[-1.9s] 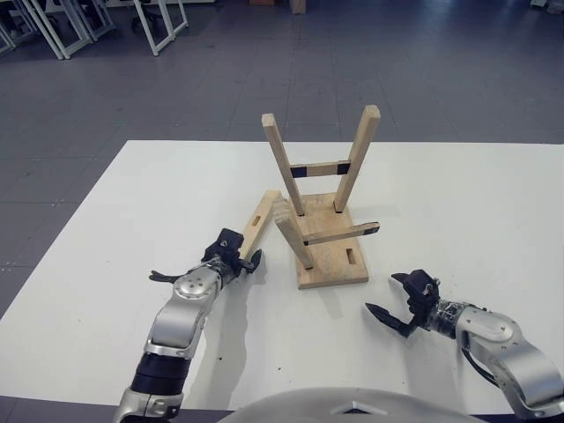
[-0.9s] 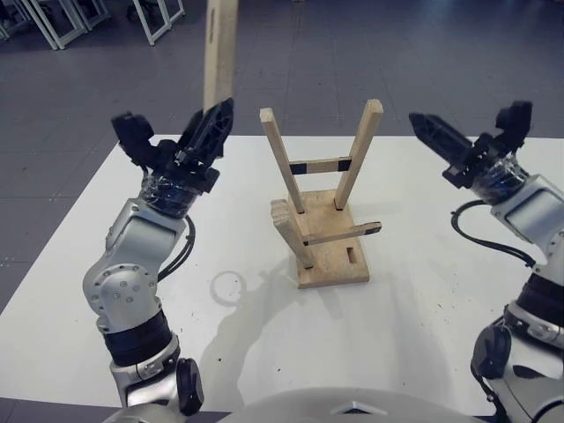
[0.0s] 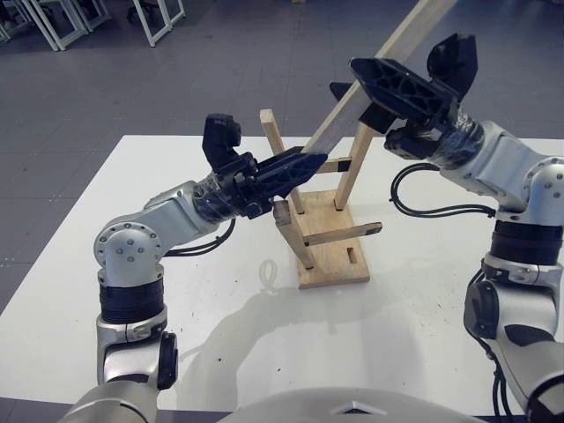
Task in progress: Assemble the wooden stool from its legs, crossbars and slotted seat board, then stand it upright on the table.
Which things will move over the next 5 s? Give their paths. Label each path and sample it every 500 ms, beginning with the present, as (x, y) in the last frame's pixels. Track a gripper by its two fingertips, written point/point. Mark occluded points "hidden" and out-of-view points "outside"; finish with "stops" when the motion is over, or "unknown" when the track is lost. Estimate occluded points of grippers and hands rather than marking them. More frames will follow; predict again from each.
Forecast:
wooden stool leg: (381, 71) (388, 76) (404, 132) (420, 187) (418, 216) (408, 224) (407, 220) (407, 220) (401, 216) (393, 214) (370, 203)
wooden stool with slotted seat: (325, 208) (325, 208) (325, 208) (325, 208) (325, 208) (325, 208) (326, 209) (330, 210) (332, 205) (334, 200) (330, 184)
left gripper: (303, 147)/(328, 156) (310, 149)/(332, 162) (284, 151)/(306, 157) (257, 153)/(279, 153) (248, 157)/(271, 155) (251, 163)/(274, 162) (256, 165)/(279, 166) (263, 170)/(286, 172) (267, 171)/(290, 174) (265, 169)/(288, 171) (195, 118)/(228, 110)
right gripper: (350, 63)/(330, 85) (341, 78)/(332, 91) (364, 139)/(358, 138) (387, 199)/(384, 185) (388, 230)/(387, 210) (378, 238)/(377, 217) (377, 237)/(374, 215) (377, 240)/(374, 218) (373, 237)/(369, 215) (365, 236)/(362, 214) (343, 219)/(350, 199)

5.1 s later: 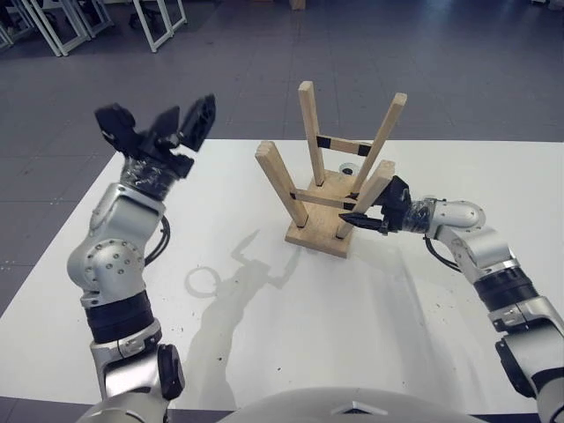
wooden stool leg: (365, 200) (360, 199) (356, 198) (354, 198) (363, 202) (378, 204) (382, 217) (379, 236) (376, 248) (369, 234) (369, 234)
wooden stool with slotted seat: (329, 181) (328, 180) (325, 178) (324, 178) (331, 182) (341, 184) (338, 196) (328, 213) (319, 225) (317, 213) (317, 213)
left gripper: (178, 106)/(212, 94) (328, 132)/(389, 138) (309, 98)/(359, 101) (315, 154)/(348, 156) outside (282, 205)/(302, 211) (275, 220)/(294, 228) (263, 244)/(279, 254) (253, 262)/(268, 275) stops
right gripper: (338, 215)/(347, 196) (333, 214)/(342, 196) (329, 212)/(340, 194) (329, 212)/(339, 194) (337, 218)/(346, 198) (350, 221)/(360, 200) (354, 236)/(361, 213) (350, 257)/(352, 233) (348, 274)/(349, 248) (360, 260)/(372, 230) (380, 181)/(405, 157)

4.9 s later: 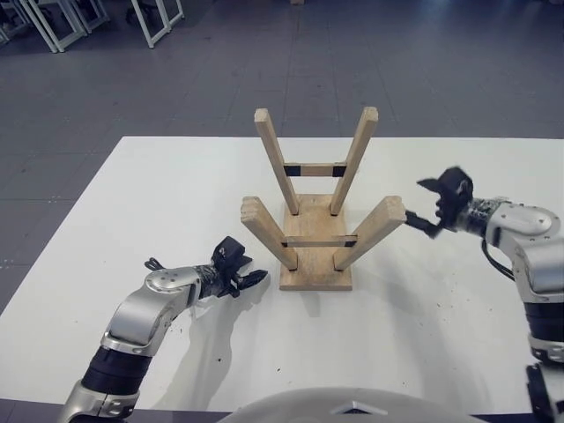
wooden stool leg: (369, 234) (369, 234) (367, 234) (353, 238) (292, 218) (280, 217) (280, 218) (280, 217) (280, 215) (267, 253) (271, 252)
wooden stool with slotted seat: (316, 212) (317, 213) (321, 210) (341, 203) (338, 203) (336, 203) (337, 203) (337, 203) (337, 202) (330, 269) (332, 284)
left gripper: (252, 259)/(268, 272) (251, 263)/(267, 275) (251, 261)/(267, 273) (252, 264)/(269, 276) (234, 268)/(252, 279) (228, 237)/(246, 250) (247, 206)/(258, 226) (261, 187)/(270, 209) (267, 182)/(278, 201) (257, 222)/(264, 239) (247, 249)/(252, 268)
right gripper: (395, 211)/(417, 182) (338, 103)/(373, 91) (358, 144)/(391, 137) (386, 133)/(423, 124) (315, 183)/(346, 157) (325, 227)/(342, 195) (398, 235)/(406, 203) (397, 229)/(411, 199) (387, 214)/(403, 197) (385, 253)/(381, 242) (404, 286)/(395, 272)

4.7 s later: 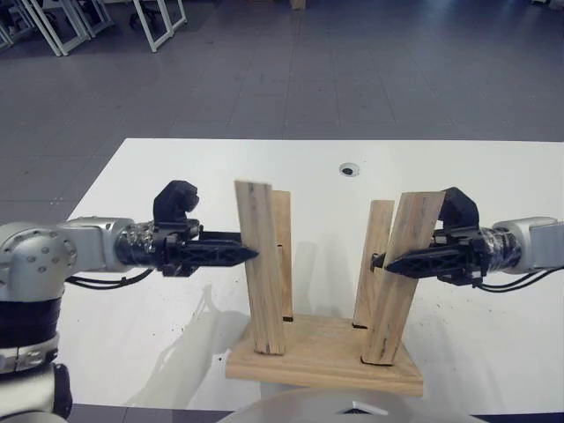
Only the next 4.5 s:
wooden stool leg: (262, 268) (278, 241) (293, 214) (293, 213) (288, 210) (268, 204) (262, 189) hidden hidden hidden
wooden stool with slotted seat: (328, 295) (334, 276) (340, 257) (340, 256) (336, 251) (327, 246) (320, 211) (317, 172) (321, 165) (325, 167)
left gripper: (253, 238)/(259, 254) (242, 256)/(247, 278) (232, 275)/(235, 302) (253, 264)/(259, 291) (266, 262)/(272, 284) (238, 237)/(249, 253) (233, 181)/(245, 170) (243, 144)/(254, 122) (237, 142)/(243, 113) (230, 150)/(233, 119)
right gripper: (384, 268)/(372, 261) (418, 298)/(411, 279) (451, 328)/(449, 298) (404, 337)/(405, 300) (389, 308)/(397, 283) (397, 268)/(405, 254) (381, 180)/(394, 189) (366, 124)/(383, 147) (365, 117)/(382, 143) (374, 101)/(391, 140)

